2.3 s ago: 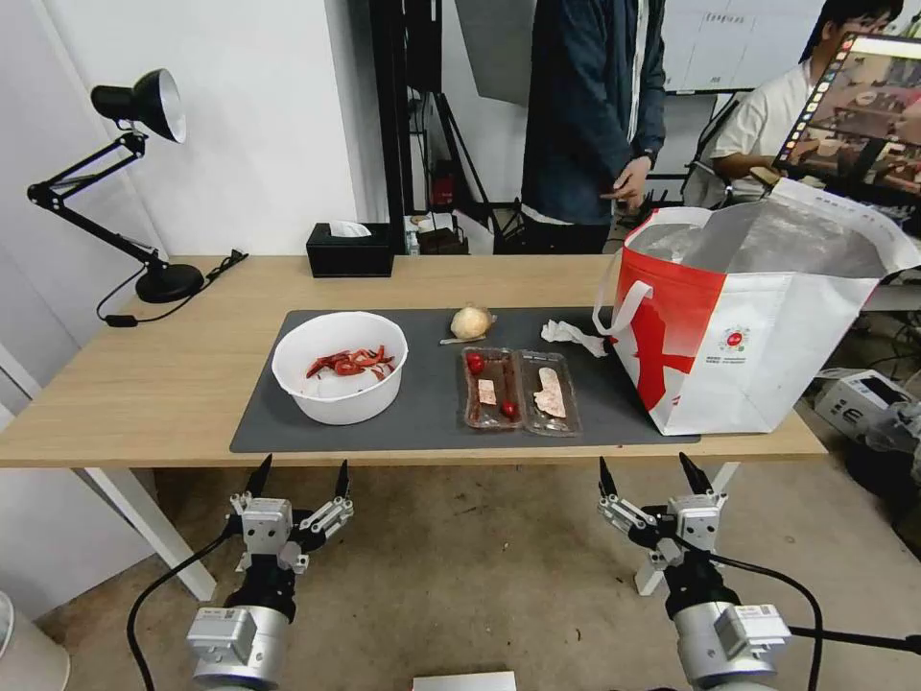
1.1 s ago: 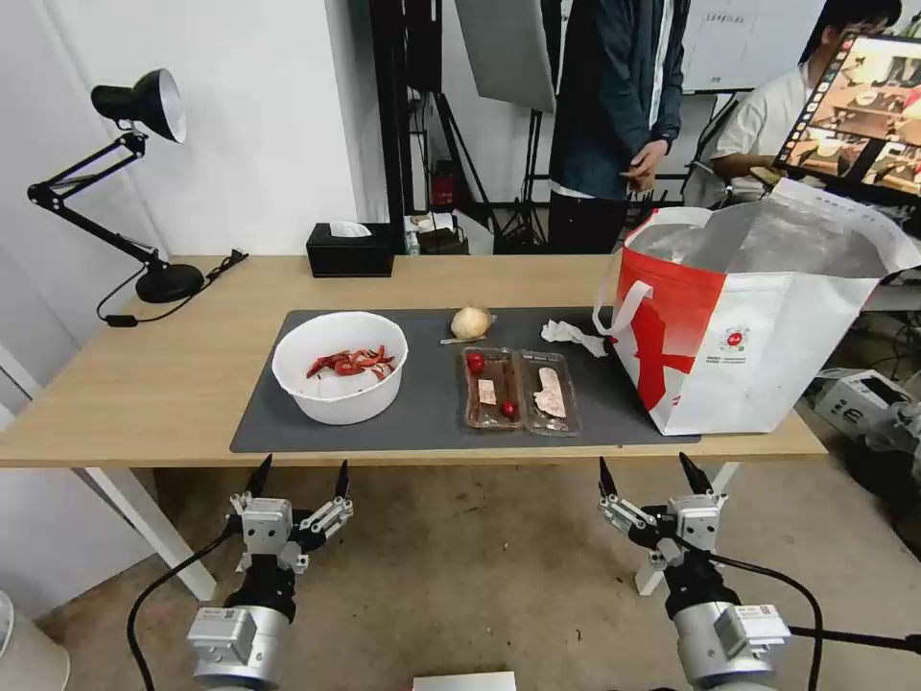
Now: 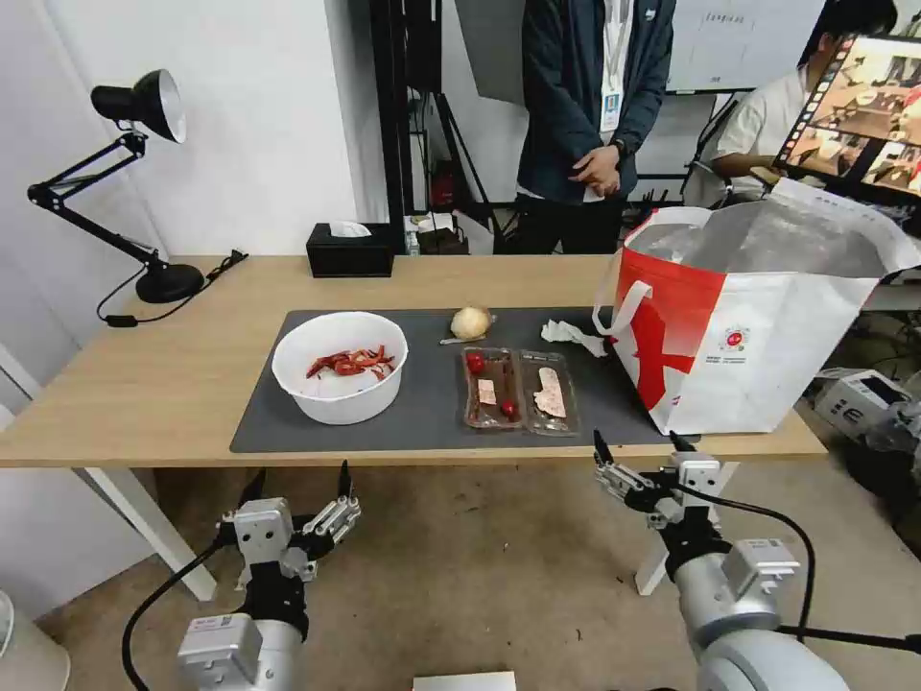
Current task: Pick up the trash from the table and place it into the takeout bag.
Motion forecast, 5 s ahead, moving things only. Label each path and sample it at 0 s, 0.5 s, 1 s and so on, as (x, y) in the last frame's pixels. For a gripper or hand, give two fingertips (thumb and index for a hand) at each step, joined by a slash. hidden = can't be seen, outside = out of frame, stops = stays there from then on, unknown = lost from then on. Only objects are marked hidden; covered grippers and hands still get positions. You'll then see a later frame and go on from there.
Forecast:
clear plastic clamshell food box: (520, 390) (520, 390) (520, 390) (520, 390) (520, 390) (520, 390) (520, 390) (520, 389) (521, 385) (499, 375) (490, 379)
robot's right gripper: (673, 434)/(598, 434) (560, 439)/(515, 409) (537, 431)/(526, 378) (540, 442)/(540, 385) (534, 435)/(535, 379) (523, 433)/(524, 376) (520, 435)/(520, 379) (521, 436)/(521, 380) (531, 428)/(529, 374) (532, 405)/(510, 359) (520, 406)/(484, 368)

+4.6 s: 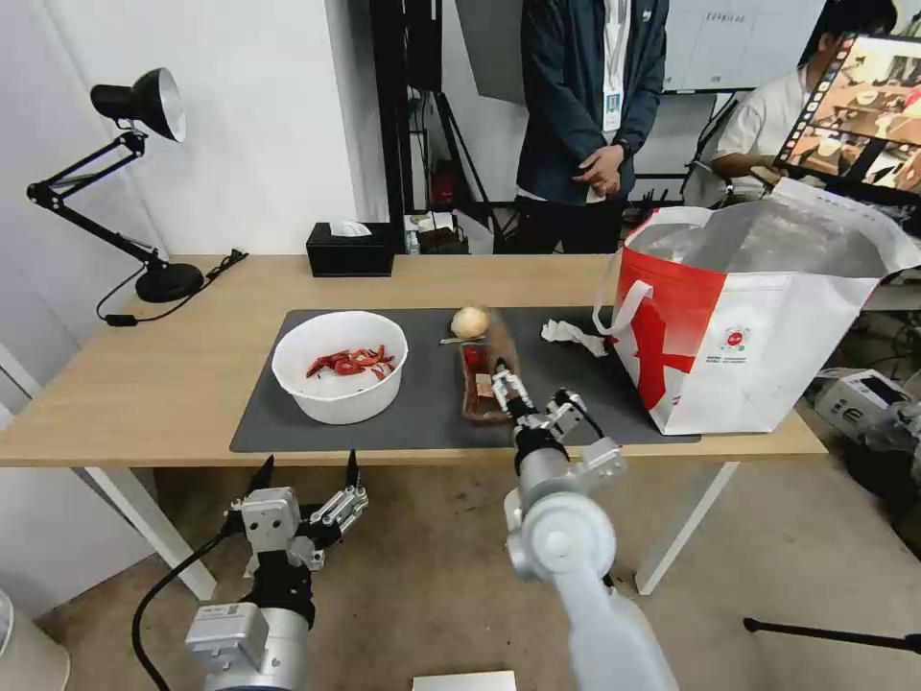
robot's left gripper: (269, 462)/(353, 453) (270, 459)/(354, 449) (382, 442)/(450, 429) (419, 417)/(482, 410) (436, 393)/(494, 387) (450, 389)/(502, 379) (447, 390)/(497, 380) (450, 387)/(500, 378) (451, 390)/(500, 381) (460, 388)/(493, 382) (476, 387)/(484, 386)
robot's right gripper: (526, 403)/(496, 362) (530, 406)/(493, 369) (605, 371)/(550, 360) (564, 334)/(527, 332) (525, 349)/(517, 350) (516, 345)/(516, 345) (506, 354)/(505, 354) stops

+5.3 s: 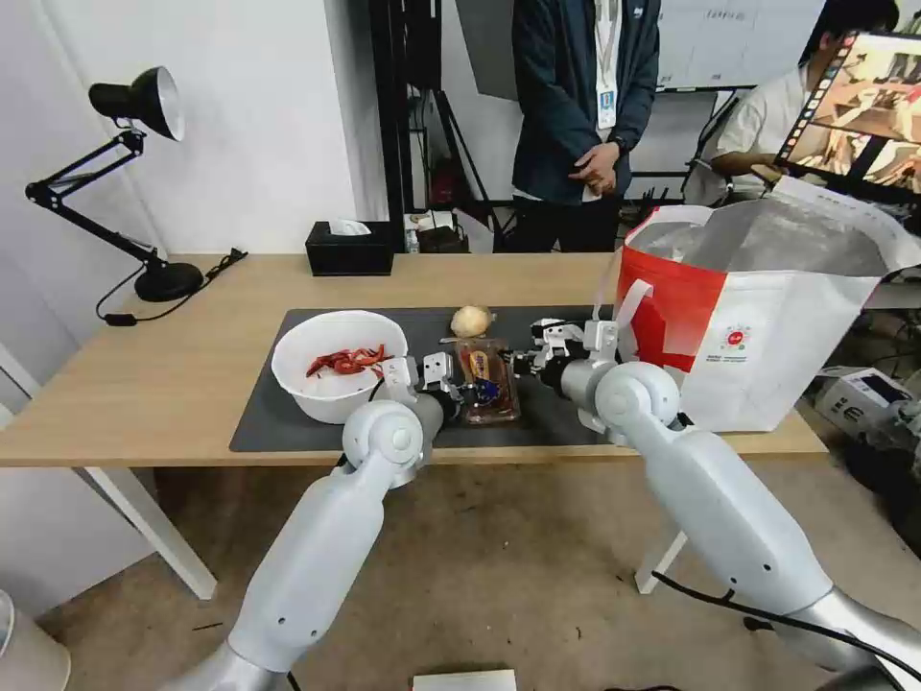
clear plastic clamshell food box: (486, 382) (487, 384) (480, 385) (472, 376) (533, 322) (633, 251) (675, 221) (701, 202) (723, 180) (735, 161) hidden
robot's left gripper: (478, 386)/(479, 386) (479, 389)/(480, 389) (480, 383)/(481, 382) (460, 377)/(460, 377) (513, 323)/(513, 323) (632, 237)/(633, 237) (650, 205)/(650, 205) (691, 192)/(691, 192) (717, 159)/(718, 159) (718, 168)/(718, 168) (712, 237)/(716, 238)
robot's right gripper: (501, 352)/(501, 352) (536, 346)/(526, 346) (592, 391)/(554, 403) (589, 407)/(536, 434) (589, 429)/(534, 464) (591, 441)/(535, 468) (587, 440)/(532, 465) (588, 433)/(531, 455) (584, 429)/(528, 450) stops

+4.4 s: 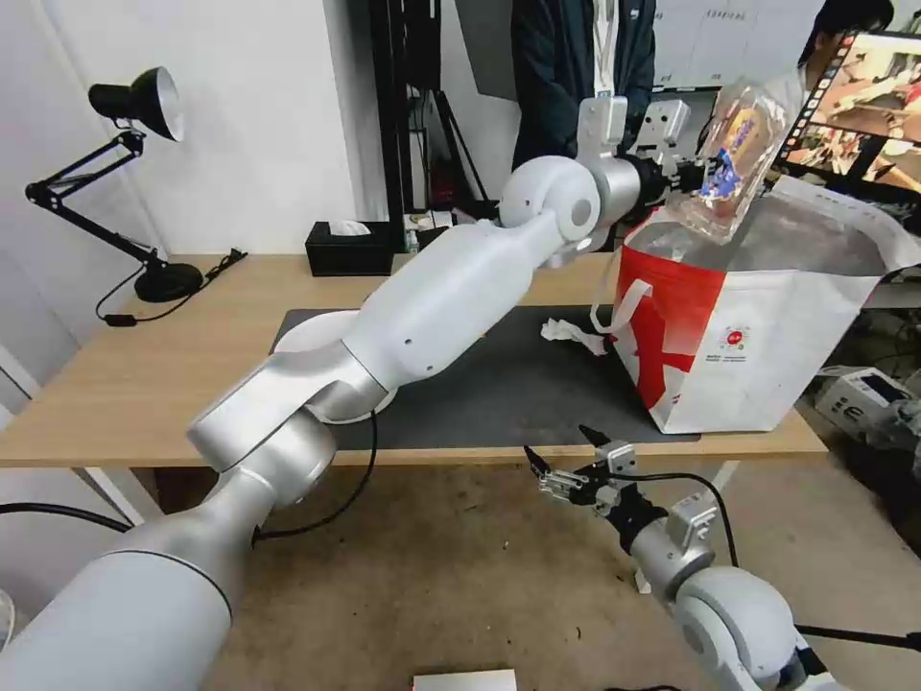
hand on the left: outside outside (596, 167)/(593, 189) (601, 170)/(599, 192) (593, 175)/(591, 195) (537, 185)/(533, 200) (501, 195)/(496, 206) (551, 200)/(546, 214) (605, 189)/(599, 207) stops
hand on the right: outside outside (571, 158)/(566, 171) (567, 162)/(565, 175) (587, 167)/(590, 179) (701, 172)/(719, 180) (771, 182)/(798, 188) (667, 195)/(678, 206) (577, 168)/(572, 180) stops
robot's left gripper: (718, 161)/(719, 161) (715, 228)/(715, 228) (695, 231)/(727, 239) (593, 175)/(666, 171) (431, 214)/(497, 214) (267, 299)/(342, 294) (222, 401)/(306, 393) (219, 472)/(307, 465) (248, 485)/(333, 476) (261, 482)/(345, 472) (268, 481)/(352, 472)
robot's right gripper: (583, 429)/(527, 448) (584, 426)/(528, 444) (584, 423)/(528, 440) (600, 397)/(542, 411) (621, 366)/(559, 379) (639, 354)/(575, 366) (695, 408)/(621, 422) (736, 432)/(657, 442) (706, 447)/(633, 457) (688, 442)/(616, 450) (614, 391)/(554, 399)

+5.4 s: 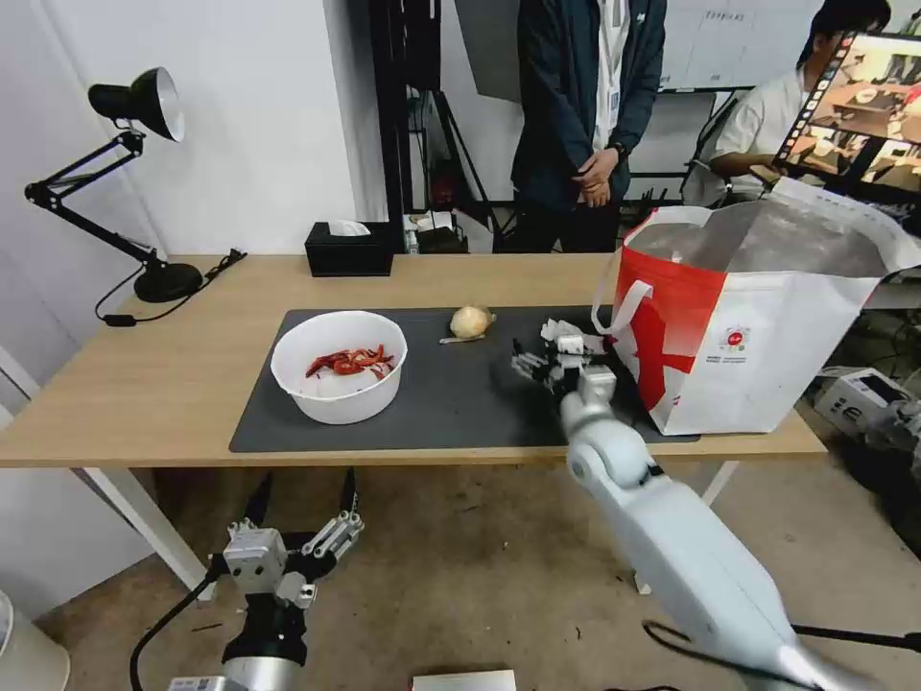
crumpled white tissue: (573, 335) hidden hidden hidden (566, 333) (531, 303) (496, 274) (553, 200) (687, 216) (725, 242) hidden
robot's left gripper: (268, 478)/(351, 470) (271, 465)/(354, 456) (271, 462)/(353, 453) (271, 457)/(353, 448) (270, 452)/(353, 444) (268, 450)/(351, 441) (267, 450)/(350, 440) (267, 448)/(350, 438) (281, 450)/(362, 442) (292, 450)/(373, 444) (296, 454)/(376, 448)
robot's right gripper: (568, 337)/(516, 340) (574, 308)/(525, 305) (578, 315)/(531, 308) (572, 315)/(544, 311) (561, 315)/(558, 314) (542, 295)/(542, 295) (491, 256)/(491, 256) (558, 171)/(558, 171) (719, 161)/(719, 161) (752, 220)/(723, 217) (765, 198)/(691, 193)

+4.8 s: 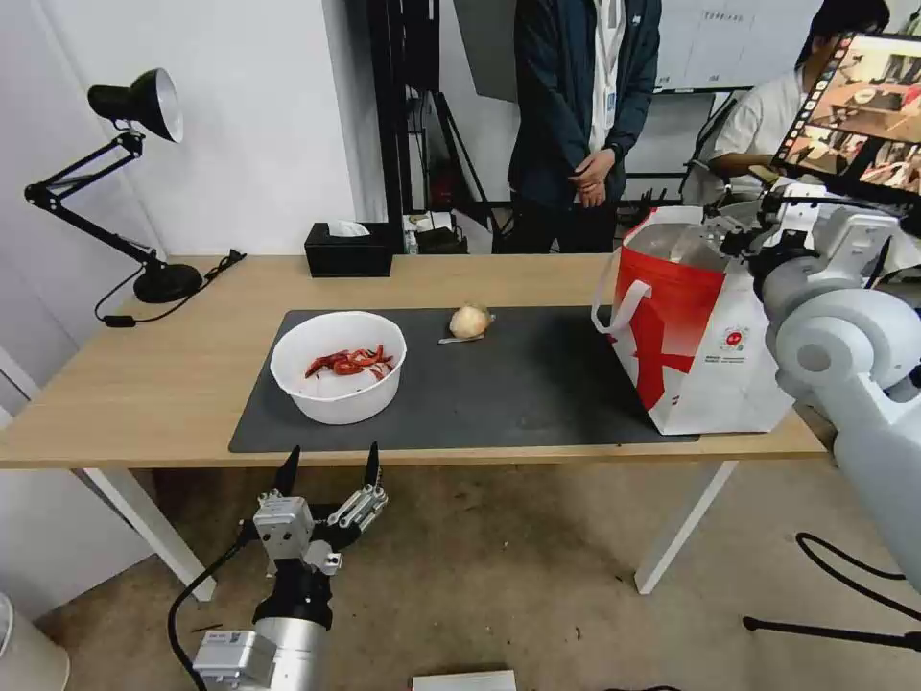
yellow onion with dry stem: (469, 324) (469, 324) (469, 324) (469, 324) (469, 324) (469, 324) (469, 324) (469, 324) (469, 324) (471, 320) (484, 271)
robot's right gripper: (764, 214)/(708, 207) (693, 225)/(618, 231) (682, 369)/(610, 381) (719, 424)/(643, 433) (720, 422)/(645, 429) (679, 385)/(612, 390) (546, 322)/(494, 329) (498, 295)/(452, 301) (488, 311)/(454, 315) (481, 306)/(461, 308) (491, 256)/(473, 258)

